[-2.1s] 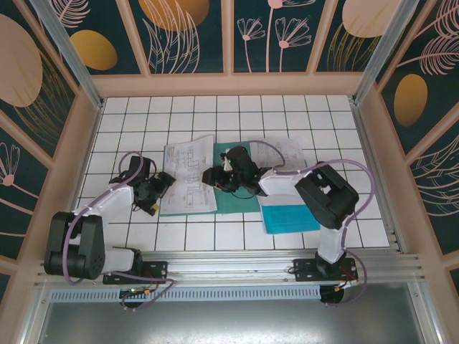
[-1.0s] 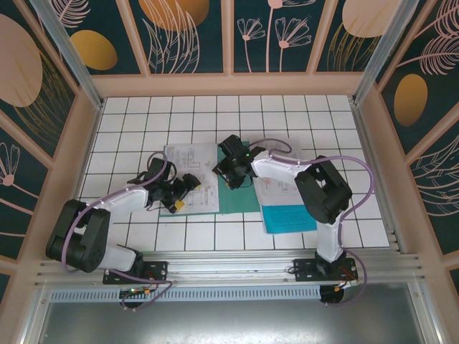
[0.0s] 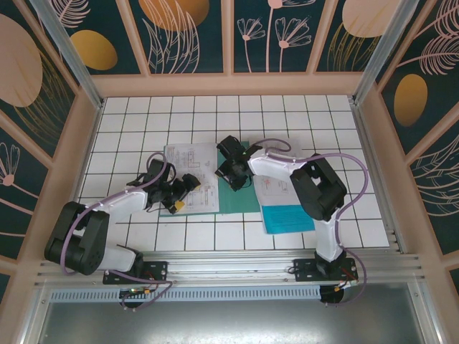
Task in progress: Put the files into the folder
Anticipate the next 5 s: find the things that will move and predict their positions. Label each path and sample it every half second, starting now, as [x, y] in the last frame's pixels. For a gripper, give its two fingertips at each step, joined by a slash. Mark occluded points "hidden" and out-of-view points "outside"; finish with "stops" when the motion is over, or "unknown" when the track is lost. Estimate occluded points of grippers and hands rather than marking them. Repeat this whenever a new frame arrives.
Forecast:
white printed sheet with red stamp: [281, 171] [281, 171] [281, 171] [281, 171] [281, 171] [281, 172] [280, 173] [280, 173] [280, 173] [280, 172] [268, 161]
blue sheet: [285, 197] [285, 197] [285, 197] [285, 197] [285, 197] [285, 198] [285, 199] [285, 199] [285, 199] [285, 198] [275, 184]
robot's left gripper: [184, 203]/[198, 187] [183, 203]/[197, 187] [183, 203]/[197, 186] [183, 203]/[196, 186] [183, 203]/[197, 186] [183, 203]/[197, 186] [186, 192]/[199, 177] [235, 205]/[242, 201] [256, 236]/[264, 233] [269, 229]/[269, 229] [264, 217]/[265, 217]
robot's right gripper: [222, 177]/[231, 185] [224, 179]/[233, 187] [222, 175]/[233, 183] [227, 160]/[239, 171] [218, 169]/[228, 181] [216, 142]/[225, 153] [231, 141]/[241, 150] [276, 171]/[284, 182] [281, 172]/[288, 184] [280, 176]/[287, 187] [276, 169]/[283, 180]

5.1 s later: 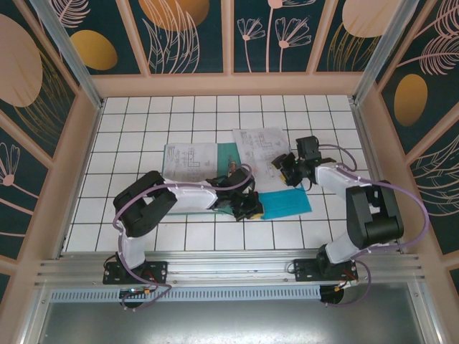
white printed sheet with red stamp: [265, 159] [256, 151] [255, 154] [257, 161] [257, 167] [258, 171] [258, 172] [261, 172] [265, 174] [266, 179] [261, 177]
blue sheet: [273, 181] [262, 172] [259, 172] [259, 172] [259, 172] [259, 172] [259, 172] [261, 172] [265, 174] [266, 179] [261, 177]
robot's left gripper: [262, 214]/[262, 214] [245, 204]/[249, 202] [238, 200]/[252, 192] [241, 198]/[254, 188] [241, 198]/[251, 191] [241, 199]/[249, 193] [242, 198]/[248, 193] [243, 198]/[246, 196] [247, 198]/[247, 197] [240, 202]/[240, 202] [235, 198]/[235, 198]
robot's right gripper: [274, 166]/[280, 176] [258, 156]/[264, 165] [258, 160]/[264, 169] [262, 169]/[268, 178] [264, 176]/[270, 186] [264, 179]/[270, 189] [265, 181]/[271, 191] [266, 180]/[273, 190] [267, 163]/[276, 175] stops

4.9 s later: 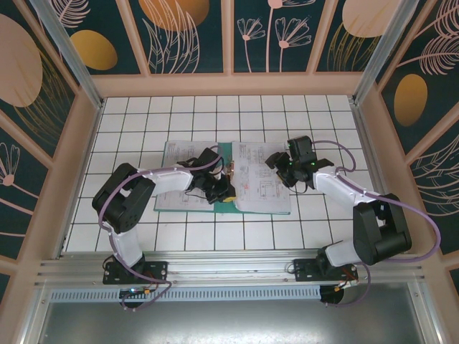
robot's left gripper: [235, 198]/[235, 198] [234, 199]/[234, 199] [231, 203]/[232, 203] [232, 201]/[233, 200] [231, 201]/[234, 199] [230, 201]/[234, 198] [233, 199]/[233, 199] [232, 200]/[233, 199] [223, 198]/[234, 187] [202, 188]/[210, 181] [188, 197]/[195, 192]
robot's right gripper: [269, 164]/[278, 176] [269, 164]/[278, 176] [267, 170]/[276, 182] [266, 170]/[276, 181] [265, 177]/[275, 188] [264, 178]/[273, 189] [265, 176]/[274, 187] [267, 169]/[277, 180] [264, 164]/[275, 175] [231, 145]/[243, 151] [221, 150]/[234, 154]

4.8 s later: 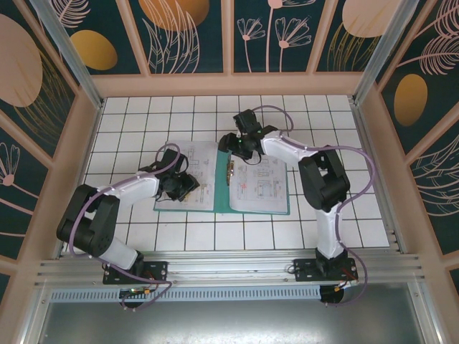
green folder: [224, 177] [224, 177] [224, 177] [224, 177] [224, 176] [227, 175] [234, 173] [242, 168] stops
white printed sheet: [188, 176] [188, 176] [188, 176] [188, 176] [189, 175] [192, 174] [202, 178] [212, 177] stops
white printed sheet with red stamp: [258, 177] [258, 177] [258, 177] [258, 177] [259, 176] [262, 174] [269, 165] [277, 156] stops
robot's left gripper: [189, 193]/[196, 187] [188, 197]/[195, 192] [188, 197]/[195, 192] [188, 197]/[195, 192] [189, 197]/[195, 192] [192, 195]/[198, 190] [207, 199]/[212, 194] [224, 196]/[229, 191] stops
robot's right gripper: [222, 149]/[235, 153] [221, 151]/[233, 155] [220, 151]/[232, 155] [217, 151]/[229, 154] [215, 155]/[228, 159] [228, 159]/[240, 165] [255, 161]/[263, 171] [252, 162]/[257, 171] [249, 157]/[253, 164] [252, 160]/[254, 164] [253, 161]/[254, 163]

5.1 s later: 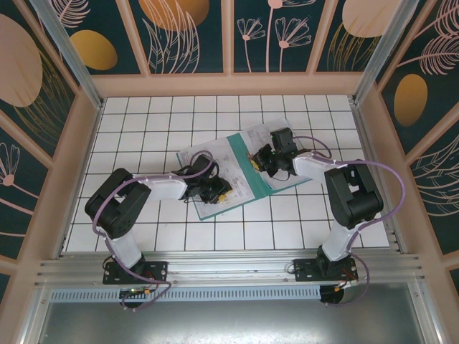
white printed sheet: [214, 177] [214, 177] [215, 176] [215, 176] [215, 176] [215, 176] [215, 176] [215, 176] [215, 176] [210, 173] [202, 166]
white printed sheet with red stamp: [278, 154] [278, 154] [279, 155] [279, 155] [279, 155] [279, 155] [279, 155] [279, 155] [279, 155] [278, 161] [272, 169]
robot's left gripper: [225, 196]/[230, 191] [225, 196]/[230, 191] [225, 196]/[230, 191] [225, 196]/[230, 191] [225, 196]/[230, 191] [225, 196]/[230, 191] [225, 196]/[230, 191] [225, 196]/[230, 191] [225, 196]/[230, 192] [217, 195]/[223, 192] [200, 187]/[206, 185]
robot's right gripper: [253, 161]/[254, 163] [255, 163]/[255, 164] [257, 169]/[257, 169] [258, 169]/[259, 170] [258, 172]/[259, 173] [259, 173]/[259, 174] [258, 175]/[258, 175] [256, 172]/[256, 173] [254, 169]/[259, 176] [252, 152]/[259, 160] [249, 171]/[255, 177]

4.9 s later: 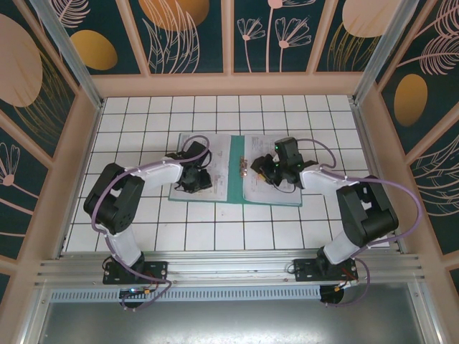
robot's left gripper: [200, 188]/[207, 186] [200, 187]/[207, 185] [204, 189]/[210, 186] [204, 189]/[211, 186] [204, 189]/[213, 185] [175, 178]/[189, 169] [169, 188]/[184, 180] [169, 197]/[184, 188] [172, 197]/[186, 188] [174, 201]/[188, 192] [179, 191]/[190, 182]
robot's right gripper: [252, 168]/[258, 174] [236, 178]/[243, 183] [234, 182]/[241, 187] [234, 185]/[241, 189] stops

